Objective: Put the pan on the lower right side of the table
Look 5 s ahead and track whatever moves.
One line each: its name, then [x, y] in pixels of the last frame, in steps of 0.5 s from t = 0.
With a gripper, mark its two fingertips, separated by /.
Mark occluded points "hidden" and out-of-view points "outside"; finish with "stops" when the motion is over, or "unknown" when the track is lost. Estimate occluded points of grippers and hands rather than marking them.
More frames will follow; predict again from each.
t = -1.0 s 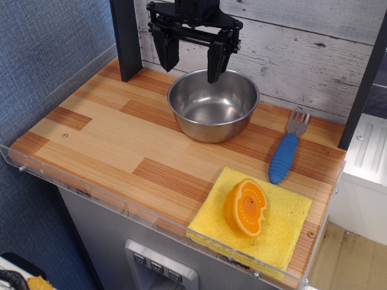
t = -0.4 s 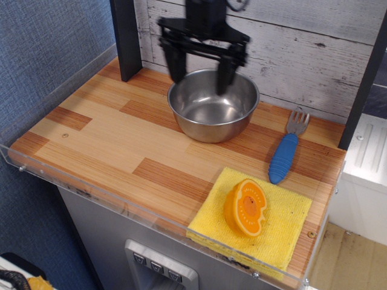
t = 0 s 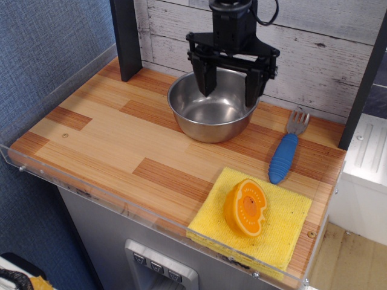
steel bowl: [213, 105] [213, 105] [213, 105] [202, 105] [189, 95] [115, 57] [69, 79] [72, 103] [67, 118] [65, 119] [68, 120]
black robot gripper: [207, 95]/[250, 106] [215, 112]/[253, 123] [220, 130]/[250, 141] [230, 126]/[239, 130] [218, 94]/[227, 97] [140, 52]/[150, 55] [91, 80]/[102, 84] [94, 106]/[105, 110] [90, 125]/[100, 129] [90, 123]/[106, 128] [88, 100]/[122, 109]

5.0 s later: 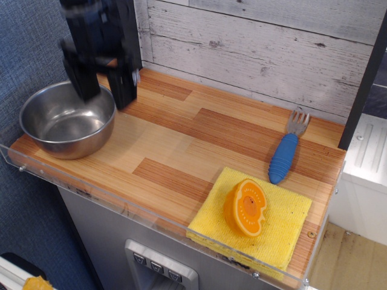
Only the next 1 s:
black robot gripper: [88, 100]/[122, 109] [105, 67]/[142, 78] [117, 69]/[157, 81]

